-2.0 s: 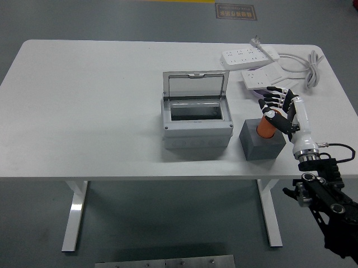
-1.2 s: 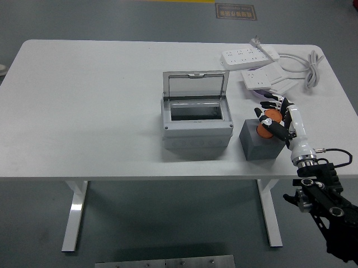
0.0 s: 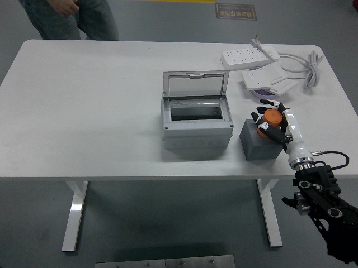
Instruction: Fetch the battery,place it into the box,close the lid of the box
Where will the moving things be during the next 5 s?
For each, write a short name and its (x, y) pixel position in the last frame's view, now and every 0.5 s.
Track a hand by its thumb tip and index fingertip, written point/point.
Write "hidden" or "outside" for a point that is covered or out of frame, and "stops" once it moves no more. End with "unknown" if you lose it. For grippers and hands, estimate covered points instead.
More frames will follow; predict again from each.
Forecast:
orange cylindrical battery: (268, 124) (270, 127) (271, 127) (272, 126) (272, 124) (272, 112) (257, 101) (229, 100) (202, 99) (194, 100) (191, 102)
black and white robot hand: (253, 114)/(261, 101) (260, 119)/(260, 107) (261, 119)/(260, 110) (261, 118)/(260, 109) (259, 114)/(258, 104) (257, 103)/(255, 93) (238, 102)/(235, 93) (211, 106)/(208, 97) (187, 106)/(182, 98) (177, 106)/(174, 99) (172, 106)/(169, 100)
human hand on the left: (77, 2)/(78, 9) (99, 24)/(94, 33) (120, 27)/(117, 30) (152, 64)/(147, 82) (172, 94)/(161, 111) stops
human hand on the right: outside outside (197, 68)/(198, 75) (211, 86)/(227, 98) (214, 93)/(229, 102) stops

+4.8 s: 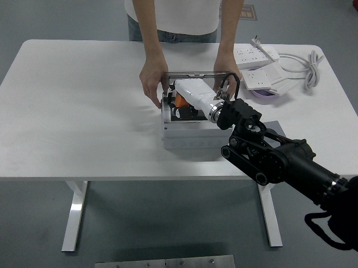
orange cylindrical battery: (190, 102) (192, 103) (193, 107) (196, 112) (204, 115) (207, 115) (208, 116) (197, 115) (190, 114) (190, 114) (202, 117)
black and white robot hand: (172, 106)/(169, 100) (173, 107)/(170, 101) (171, 109)/(170, 102) (168, 112)/(171, 103) (163, 109)/(173, 100) (163, 103)/(177, 97) (169, 103)/(183, 99) (179, 100)/(193, 97) (178, 69)/(192, 69) (181, 63)/(191, 64) (181, 64)/(193, 59)
human hand on the right: (214, 93)/(228, 102) (214, 93)/(228, 102) (215, 93)/(228, 102) (215, 94)/(228, 103) (215, 93)/(228, 102) (223, 93)/(233, 104) (227, 90)/(236, 104) (221, 87)/(237, 100) (228, 104)/(241, 112) (212, 109)/(228, 120) (213, 96)/(227, 111)

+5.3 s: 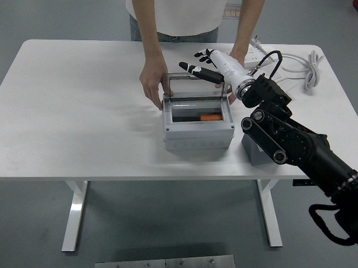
transparent hinged box lid: (196, 86) (196, 86) (195, 88) (195, 95) (195, 108) stops
black and white robot hand: (180, 64)/(195, 55) (175, 76)/(190, 66) (178, 78)/(194, 75) (178, 86)/(196, 84) (175, 92)/(195, 90) (181, 88)/(201, 87) (251, 78)/(239, 62) (349, 76)/(313, 99) (352, 74)/(336, 71) (323, 60)/(308, 63) (309, 64)/(285, 66)
human hand on the left: (173, 95)/(162, 109) (173, 95)/(162, 109) (173, 95)/(162, 109) (173, 95)/(162, 109) (173, 95)/(162, 109) (139, 47)/(130, 64) (56, 23)/(63, 26) outside outside outside outside
human hand on the right: (216, 87)/(229, 104) (219, 85)/(231, 99) (218, 87)/(230, 103) (218, 88)/(230, 104) (219, 88)/(233, 100) (216, 76)/(231, 84) outside outside outside outside outside

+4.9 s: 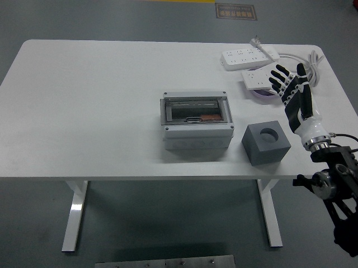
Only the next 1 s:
black and white robot hand: (300, 65)/(277, 66) (342, 59)/(316, 63) outside

